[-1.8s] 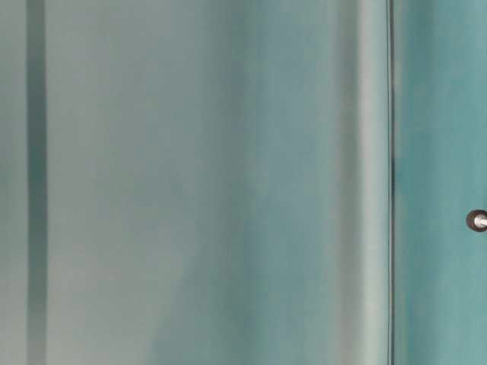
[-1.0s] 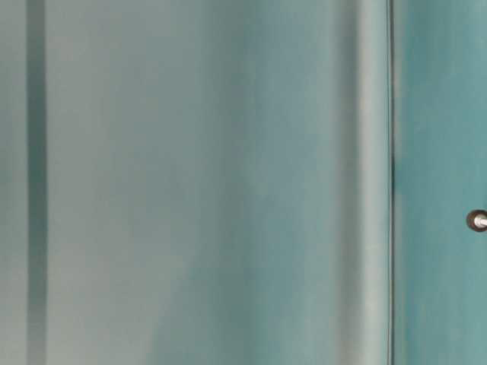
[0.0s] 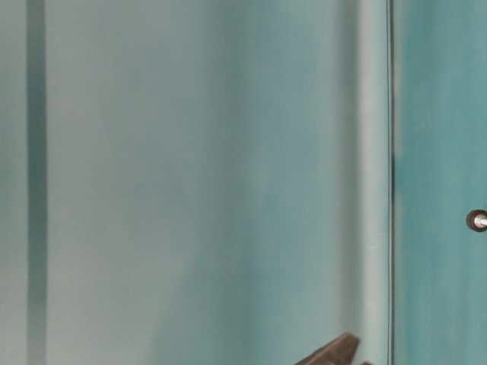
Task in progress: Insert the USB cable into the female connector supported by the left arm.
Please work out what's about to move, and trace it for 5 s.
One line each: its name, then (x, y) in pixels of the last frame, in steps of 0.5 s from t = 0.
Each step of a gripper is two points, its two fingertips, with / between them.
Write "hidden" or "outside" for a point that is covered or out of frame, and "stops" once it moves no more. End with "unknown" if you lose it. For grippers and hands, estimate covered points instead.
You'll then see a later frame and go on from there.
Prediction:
left gripper: (353, 337)/(368, 363) (378, 329)/(404, 355) (381, 332)/(407, 357) (384, 334)/(410, 360) (390, 339)/(413, 363) (396, 346)/(421, 363) (398, 351)/(423, 363) (407, 357)/(434, 363) (422, 360)/(451, 363) (451, 332)/(485, 352) (461, 303)/(485, 322)
right gripper: outside outside outside outside outside outside outside outside (485, 12)/(485, 6) (485, 53)/(485, 46) (485, 96)/(485, 91)

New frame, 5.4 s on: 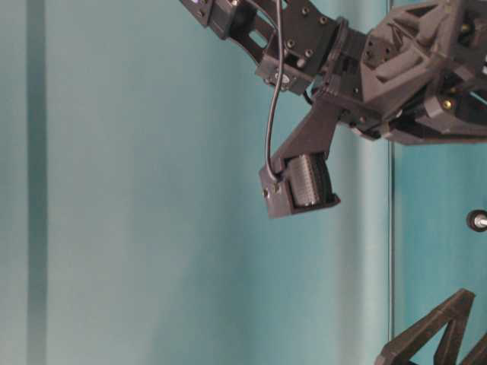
small vise with black knob: (478, 221) (478, 221) (478, 221) (478, 222) (477, 223) (477, 223) (477, 225) (477, 228) (477, 228) (477, 234) (475, 242)
left gripper: (469, 293)/(485, 312) (483, 287)/(485, 307) (485, 280)/(485, 300) (485, 275)/(485, 296) (485, 273)/(485, 293) (485, 269)/(485, 290) (485, 264)/(485, 286) (485, 265)/(485, 288) (485, 270)/(485, 290) (485, 263)/(485, 280) (485, 256)/(485, 273)
right gripper: (485, 135)/(485, 133) (485, 153)/(485, 153) (485, 163)/(485, 165) (485, 168)/(485, 173) (485, 169)/(485, 177) (485, 176)/(485, 184) (485, 190)/(485, 200) (485, 198)/(485, 209) stops

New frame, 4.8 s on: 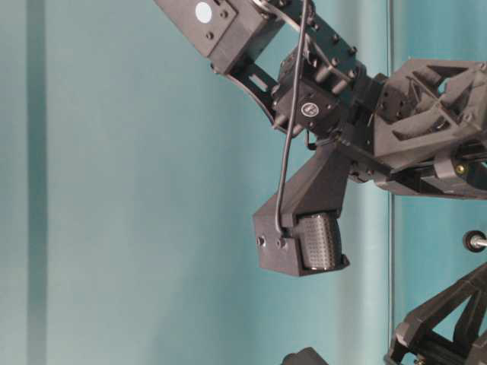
small vise with black knob: (476, 241) (475, 244) (475, 244) (476, 244) (478, 245) (480, 241) (482, 236) (483, 233) stops
left gripper: (485, 257)/(485, 274) (485, 255)/(485, 271) (485, 255)/(485, 270) (485, 252)/(485, 267) (485, 251)/(485, 267) (485, 252)/(485, 270) (485, 254)/(485, 274) (475, 270)/(483, 293) (426, 328)/(467, 354) outside outside
right gripper: (485, 196)/(485, 208) (485, 201)/(485, 210) (485, 200)/(485, 205) (485, 200)/(485, 205) (485, 202)/(485, 203) (485, 195)/(485, 188) (485, 186)/(485, 170) (465, 163)/(473, 143) (378, 99)/(415, 90) outside outside

